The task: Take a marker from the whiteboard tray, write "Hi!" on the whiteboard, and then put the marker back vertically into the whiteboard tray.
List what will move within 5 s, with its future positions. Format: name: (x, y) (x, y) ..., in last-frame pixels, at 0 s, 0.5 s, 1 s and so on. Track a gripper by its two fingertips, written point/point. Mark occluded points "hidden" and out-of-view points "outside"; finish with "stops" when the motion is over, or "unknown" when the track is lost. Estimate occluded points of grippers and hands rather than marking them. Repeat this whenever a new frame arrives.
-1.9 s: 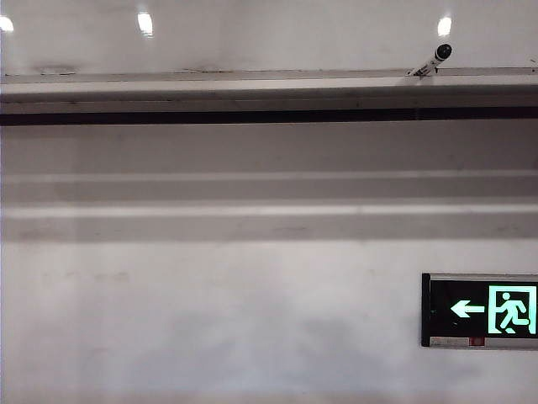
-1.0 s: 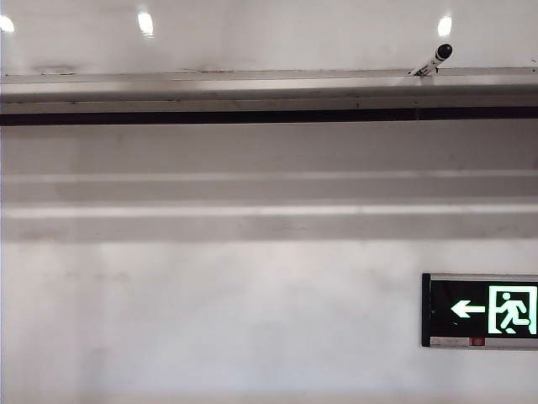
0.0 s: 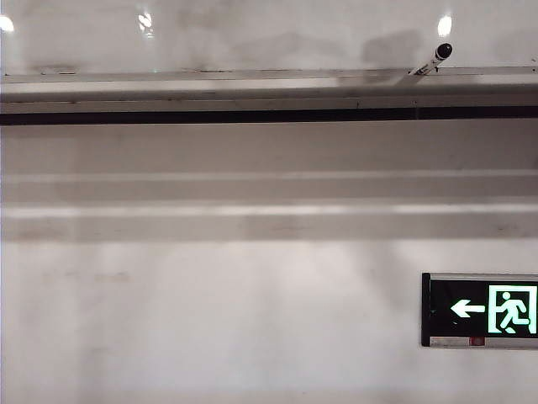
white marker with black ends: (427, 66) (427, 66) (427, 66) (427, 66) (427, 66) (427, 66) (427, 66) (429, 66) (441, 57) hidden hidden
robot's right gripper: outside (390, 11)/(440, 16) (388, 53)/(437, 56) (404, 71)/(443, 72) (414, 81)/(428, 81) (403, 80)/(432, 82) (401, 72)/(431, 74) (411, 69)/(423, 70) (420, 64)/(428, 64) outside outside

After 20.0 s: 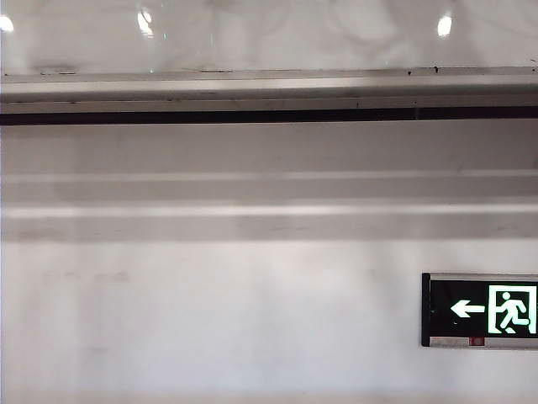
robot's right gripper: outside outside outside outside outside outside outside outside outside outside (450, 32)/(459, 33)

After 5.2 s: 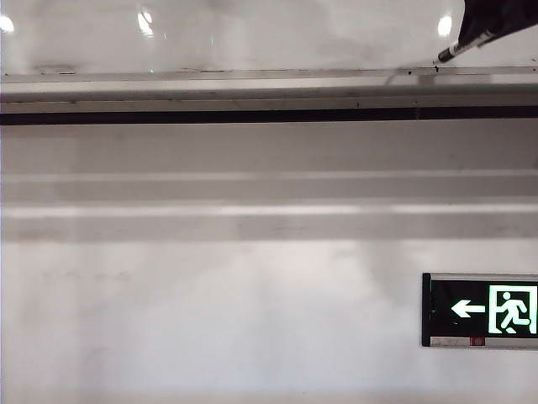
white marker with black ends: (472, 41) (467, 51) (459, 53) (451, 60) (448, 64) (444, 66) stops
robot's right gripper: (450, 47)/(459, 48) (442, 54)/(451, 55) (436, 63)/(445, 64) (434, 67)/(443, 67) (430, 71)/(438, 71) (424, 72)/(436, 73) (415, 72)/(444, 75) (413, 58)/(441, 61) (414, 32)/(442, 36) outside outside

